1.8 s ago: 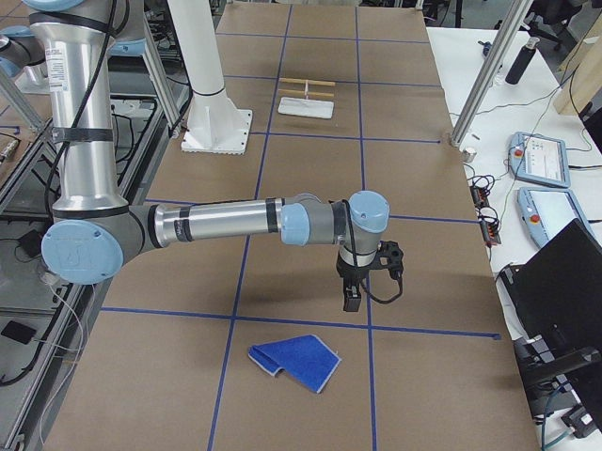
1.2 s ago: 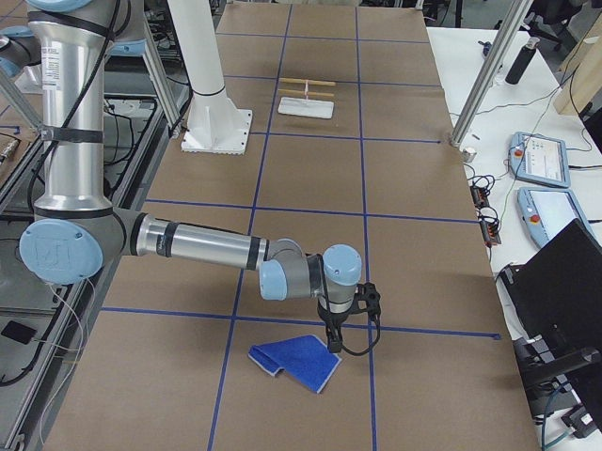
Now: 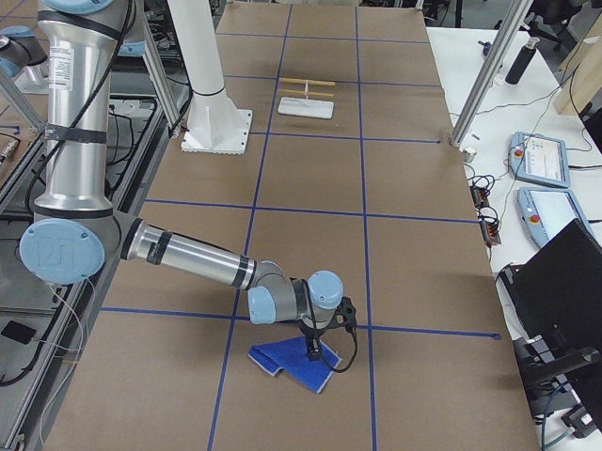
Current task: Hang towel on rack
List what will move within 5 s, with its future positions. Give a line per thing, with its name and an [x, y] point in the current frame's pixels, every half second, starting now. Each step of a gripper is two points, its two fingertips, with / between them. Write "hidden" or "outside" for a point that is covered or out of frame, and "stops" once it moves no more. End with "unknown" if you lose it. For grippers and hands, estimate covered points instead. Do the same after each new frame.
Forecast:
blue towel: [298, 361] [301, 357] [306, 351] [338, 312] [370, 272] [382, 221] [380, 161] [377, 102] [376, 78] [376, 71] [375, 67]
robot's left gripper: outside outside outside outside outside outside outside/[363, 3] [368, 24]/[372, 24] [357, 43]/[371, 40] [352, 53]/[370, 48] [349, 56]/[369, 50]
robot's right gripper: [302, 327]/[307, 352] [302, 341]/[303, 344] [311, 335]/[312, 337] [346, 306]/[347, 308] [387, 251]/[388, 253] [393, 183]/[393, 185] [383, 124]/[383, 126] [376, 83]/[376, 84] [376, 63]/[375, 65] [375, 58]/[375, 59] [375, 54]/[375, 56]

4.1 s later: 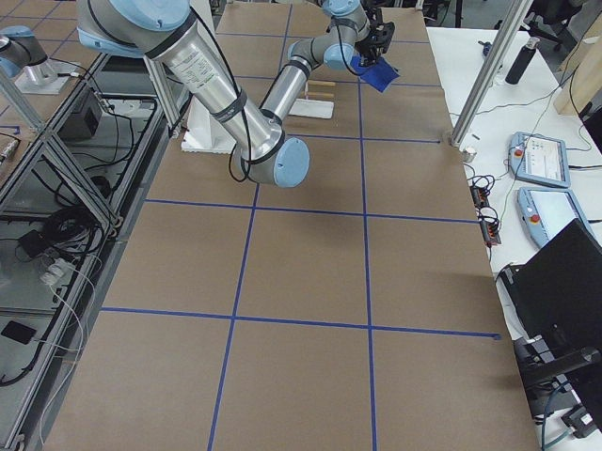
robot's left gripper: [356, 44]/[372, 40] [351, 55]/[370, 49] [349, 57]/[369, 50] [348, 58]/[368, 51] [348, 58]/[368, 51] [348, 58]/[368, 51] [348, 57]/[368, 51] [350, 58]/[369, 51] [356, 57]/[366, 53] [360, 54]/[361, 54] [360, 53]/[361, 52]
robot's right gripper: [376, 62]/[375, 63] [375, 57]/[375, 58] [376, 53]/[375, 55] [377, 52]/[377, 53] [378, 52]/[377, 53] [380, 51]/[380, 53] [382, 50]/[382, 51] [382, 48]/[382, 50] [382, 49]/[381, 51] [381, 57]/[380, 59] [370, 75]/[364, 90]

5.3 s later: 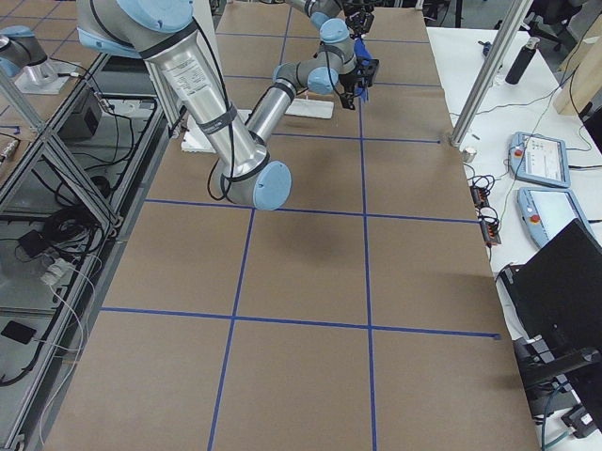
blue towel: [363, 68] [351, 54] [336, 60] [318, 78] [313, 84] [314, 85] [314, 86] [314, 84] [315, 84] [316, 85] [317, 88]
robot's left gripper: [360, 47]/[361, 47] [354, 35]/[355, 34] [335, 39]/[335, 38] [313, 72]/[313, 72] [311, 75]/[312, 75] [320, 74]/[320, 74] [319, 74]/[320, 74] [317, 67]/[318, 67] [318, 65]/[318, 65] [321, 65]/[321, 65] [322, 70]/[322, 70]
robot's right gripper: [359, 92]/[351, 111] [346, 125]/[344, 142] [350, 150]/[354, 168] [354, 156]/[360, 174] [356, 156]/[362, 174] [359, 161]/[365, 179] stops

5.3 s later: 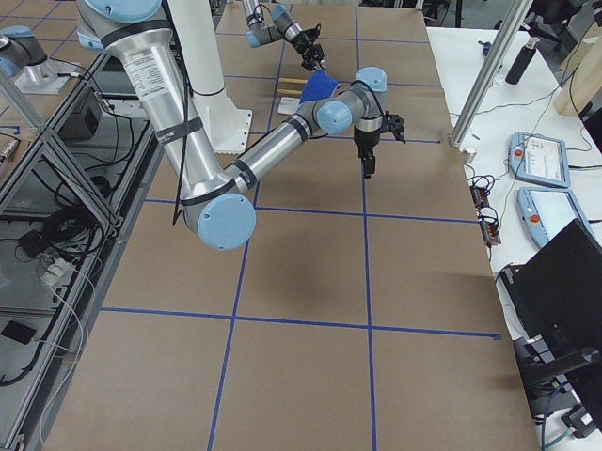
robot's left gripper: [321, 74]/[324, 70] [317, 77]/[324, 70] [331, 68]/[332, 71] [346, 45]/[342, 57] [356, 17]/[348, 32] outside/[343, 7] outside outside stops
robot's right gripper: [361, 158]/[366, 177] [361, 158]/[367, 178] [364, 161]/[369, 180] [364, 162]/[369, 181] [369, 163]/[374, 183] [387, 188]/[395, 210] [397, 235]/[407, 262] [367, 289]/[374, 321] [360, 293]/[366, 327] [350, 286]/[354, 319] [346, 283]/[349, 317]

